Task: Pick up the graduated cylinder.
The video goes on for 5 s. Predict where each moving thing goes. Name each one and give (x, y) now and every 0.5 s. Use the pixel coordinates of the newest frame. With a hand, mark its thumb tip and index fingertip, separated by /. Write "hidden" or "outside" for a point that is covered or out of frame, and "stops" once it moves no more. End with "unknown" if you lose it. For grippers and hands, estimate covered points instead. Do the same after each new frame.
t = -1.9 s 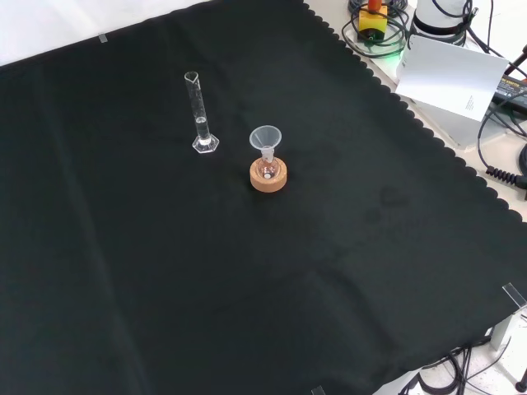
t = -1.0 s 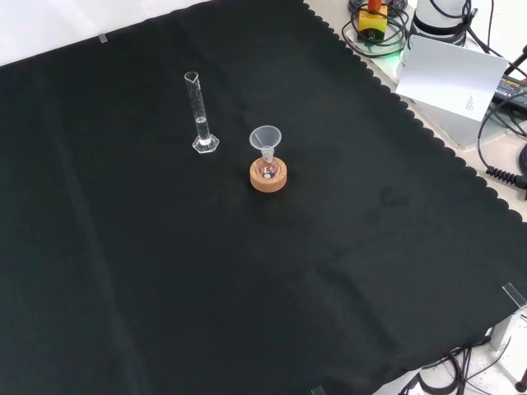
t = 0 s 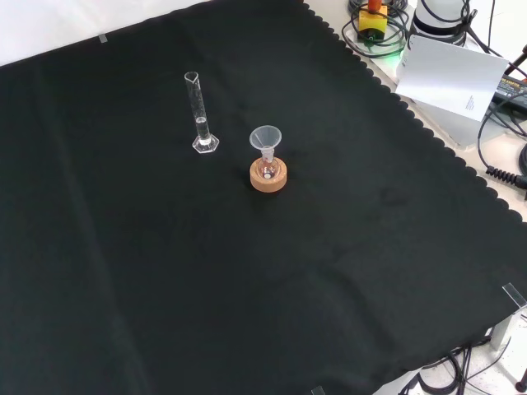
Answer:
white and black robot hand: outside outside (198, 24)/(148, 15) outside outside outside outside (201, 79)/(150, 70) (203, 92)/(154, 86) (203, 96)/(157, 91) (209, 97)/(162, 94)

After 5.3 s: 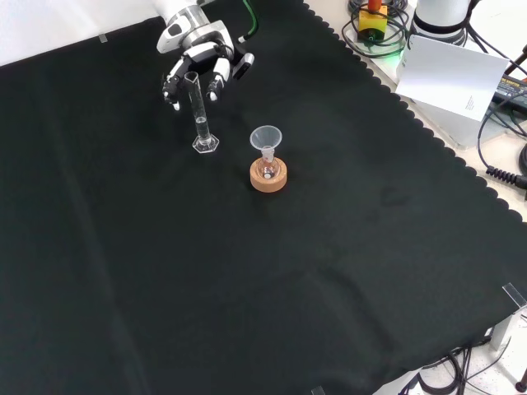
clear graduated cylinder: (200, 115) (200, 115) (200, 115) (200, 115) (200, 115) (200, 115) (200, 115) (201, 115) (202, 115) (201, 108) (197, 96)
white and black robot hand: (212, 98)/(166, 96) (213, 104)/(168, 103) (214, 108)/(172, 109) (215, 112)/(175, 113) (213, 114)/(179, 115) (212, 114)/(182, 114) (212, 114)/(182, 114) (212, 114)/(182, 114) (212, 114)/(187, 114) (210, 109)/(188, 108) (207, 100)/(185, 98)

